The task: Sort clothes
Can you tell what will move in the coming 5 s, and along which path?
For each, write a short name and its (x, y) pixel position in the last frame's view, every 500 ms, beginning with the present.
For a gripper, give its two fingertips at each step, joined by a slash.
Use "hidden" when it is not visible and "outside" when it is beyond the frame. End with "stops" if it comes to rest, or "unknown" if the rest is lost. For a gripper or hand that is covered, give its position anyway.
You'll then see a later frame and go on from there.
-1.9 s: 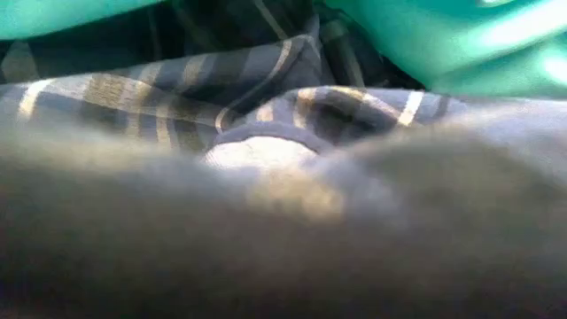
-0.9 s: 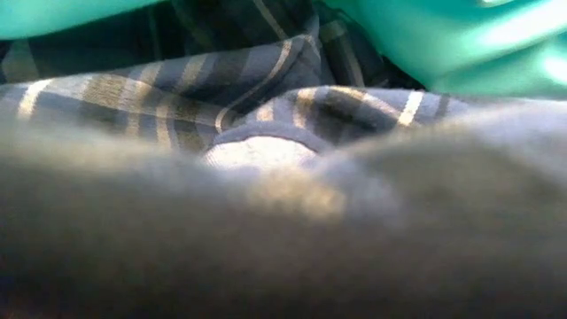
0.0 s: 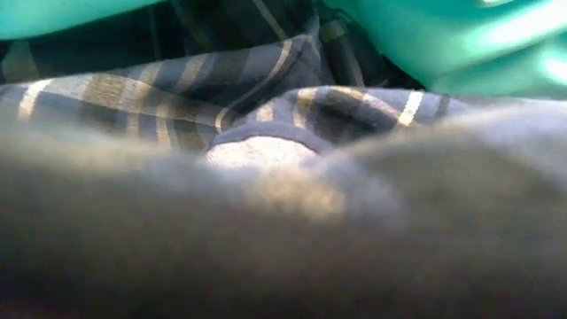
robot's right gripper: (430, 96)/(431, 100) (430, 96)/(431, 100) (430, 95)/(431, 100) (430, 95)/(431, 100) (430, 96)/(431, 100) (430, 95)/(431, 100) (430, 84)/(431, 89) (434, 39)/(432, 45) (412, 16)/(409, 21) (419, 13)/(415, 22) (439, 63)/(425, 78)

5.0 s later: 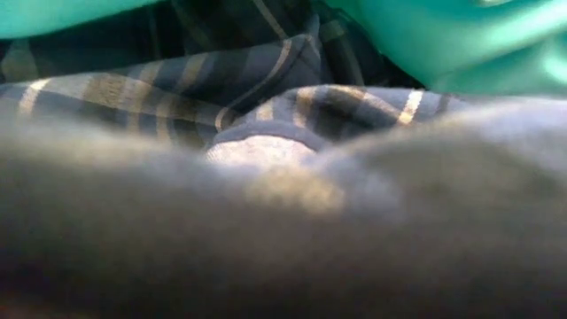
green garment: (416, 32) (418, 30) (419, 29) (465, 27) hidden hidden hidden hidden hidden hidden hidden
robot's left gripper: (144, 76)/(139, 69) (144, 76)/(139, 70) (144, 76)/(139, 70) (144, 76)/(139, 70) (144, 76)/(139, 70) (144, 76)/(139, 69) (144, 76)/(139, 70) (144, 76)/(139, 70) (145, 71)/(140, 64) (145, 46)/(140, 37) (173, 9)/outside
robot's right gripper: (439, 63)/(425, 78) (415, 140)/(382, 153) (386, 178)/(382, 178) outside outside outside outside (298, 63)/(302, 67) (360, 11)/(363, 23) outside (482, 30)/(482, 40)

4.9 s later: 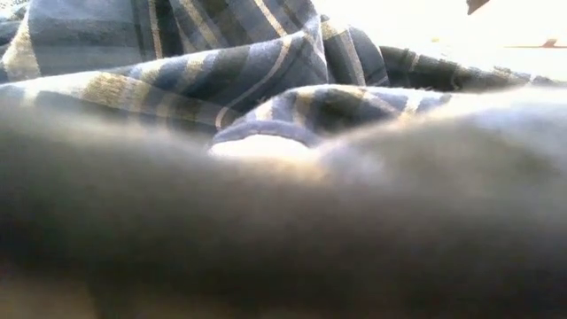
robot's left gripper: (159, 11)/(154, 1) (242, 43)/(242, 36) (290, 136)/(291, 139) (289, 180)/(289, 180) (307, 135)/(307, 135) (302, 142)/(307, 144) (285, 170)/(299, 170) (285, 173)/(309, 173) (265, 179)/(284, 182) (279, 187)/(280, 187) (353, 68)/(353, 68)
robot's right gripper: (473, 8)/(473, 21) (495, 104)/(493, 111) (489, 97)/(482, 112) (503, 60)/(487, 83) (503, 58)/(487, 82) (503, 59)/(487, 81) (503, 58)/(486, 80) stops

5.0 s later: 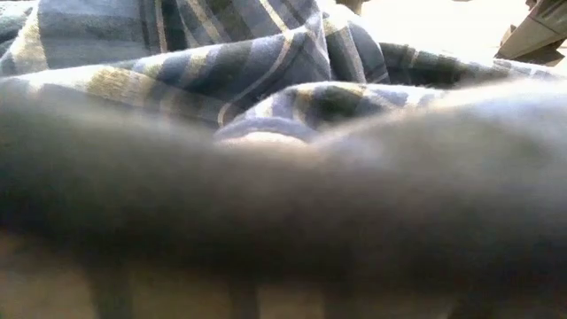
robot's left gripper: (353, 68)/(353, 68) (325, 25)/(325, 24) (310, 44)/(314, 42) (307, 35)/(316, 31) outside (353, 23)/(363, 9) (353, 92)/(361, 76) (248, 36)/(245, 17) (237, 45)/(233, 27) stops
robot's right gripper: (502, 55)/(485, 77) (504, 59)/(487, 80) (504, 59)/(487, 80) (504, 60)/(487, 80) (509, 60)/(492, 81) (516, 53)/(499, 78) outside outside outside (468, 42)/(467, 42) outside

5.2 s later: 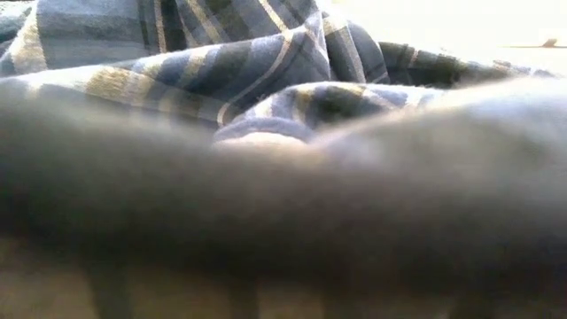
robot's left gripper: (238, 44)/(234, 25) (231, 58)/(227, 41) (217, 83)/(215, 67) (218, 83)/(216, 66) (218, 83)/(216, 67) (218, 83)/(216, 66) (219, 82)/(216, 67) (219, 82)/(216, 67) (218, 83)/(215, 67) (218, 83)/(215, 67) (221, 78)/(218, 62)
robot's right gripper: outside outside (289, 47)/(290, 49) (294, 133)/(301, 138) (283, 63)/(289, 75) (269, 116)/(276, 125) (261, 131)/(269, 140) (271, 148)/(279, 152) (323, 160)/(324, 153) (313, 116)/(318, 109) (324, 47)/(328, 57)

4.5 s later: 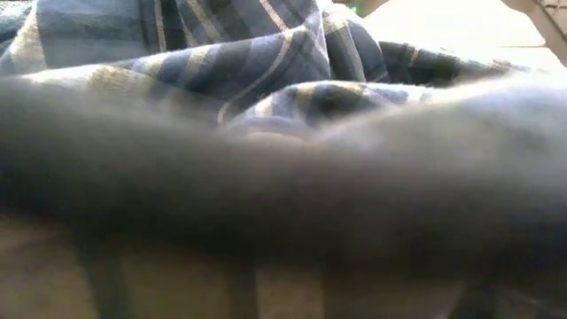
robot's left gripper: (218, 83)/(215, 67) (221, 78)/(218, 62) (234, 53)/(232, 33) (244, 2)/outside (134, 45)/(131, 30) (85, 140)/(84, 134) outside outside outside outside outside
robot's right gripper: (313, 116)/(318, 109) (324, 47)/(328, 57) (432, 0)/(430, 17) (480, 50)/(471, 71) (469, 94)/(460, 113) (467, 86)/(457, 106) (464, 78)/(454, 100) outside/(403, 22) outside outside (146, 12)/(146, 13)

